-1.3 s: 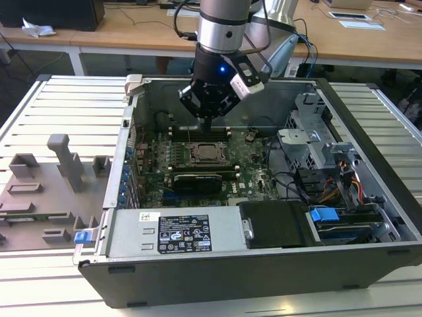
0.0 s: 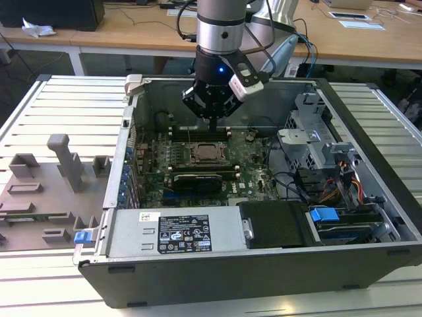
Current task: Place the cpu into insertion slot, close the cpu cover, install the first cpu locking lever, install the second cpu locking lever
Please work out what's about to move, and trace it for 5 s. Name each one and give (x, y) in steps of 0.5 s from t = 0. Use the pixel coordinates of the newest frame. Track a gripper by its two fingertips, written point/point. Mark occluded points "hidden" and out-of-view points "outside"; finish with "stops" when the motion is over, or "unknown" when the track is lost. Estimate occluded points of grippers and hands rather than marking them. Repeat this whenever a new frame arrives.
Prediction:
gripper: (212, 133)/(212, 133) (211, 133)/(211, 133) (206, 133)/(205, 133) (196, 133)/(196, 133) (188, 133)/(188, 133) (182, 133)/(182, 133) (175, 133)/(174, 133) (174, 130)/(174, 130) (175, 125)/(174, 125) (180, 122)/(180, 122) (188, 122)/(188, 122)

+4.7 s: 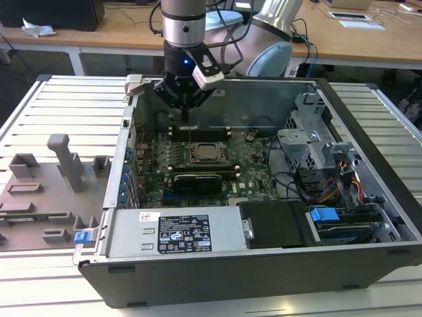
metal cpu locking lever: (190, 135) (197, 135) (203, 137) stops
gripper: (185, 122)/(185, 122) (191, 122)/(190, 122) (193, 123)/(193, 123) (193, 125)/(193, 125) (193, 127)/(193, 127) (193, 131)/(193, 131) (193, 133)/(193, 133) (193, 135)/(193, 135) (193, 136)/(193, 136) (198, 137)/(198, 137) (199, 141)/(198, 141)

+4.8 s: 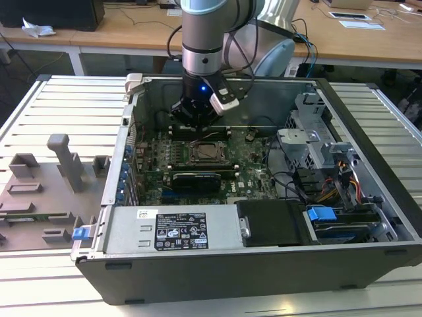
gripper: (198, 138)/(198, 138) (199, 142)/(198, 142) (199, 141)/(198, 141) (198, 140)/(197, 140) (198, 139)/(198, 139) (203, 140)/(202, 140) (206, 141)/(206, 141) (210, 141)/(210, 141) stops

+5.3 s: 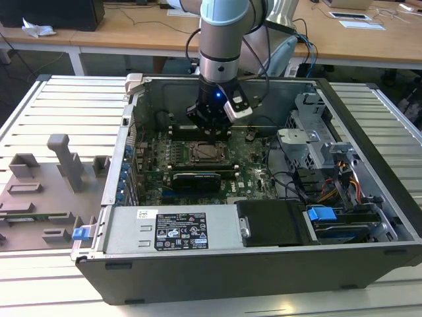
gripper: (212, 141)/(212, 141) (212, 145)/(212, 145) (212, 149)/(212, 149) (213, 146)/(213, 146) (214, 135)/(214, 135) (214, 134)/(214, 134) (214, 134)/(214, 134) (215, 141)/(215, 141) (214, 149)/(214, 149) (207, 154)/(207, 154) (200, 159)/(199, 159)

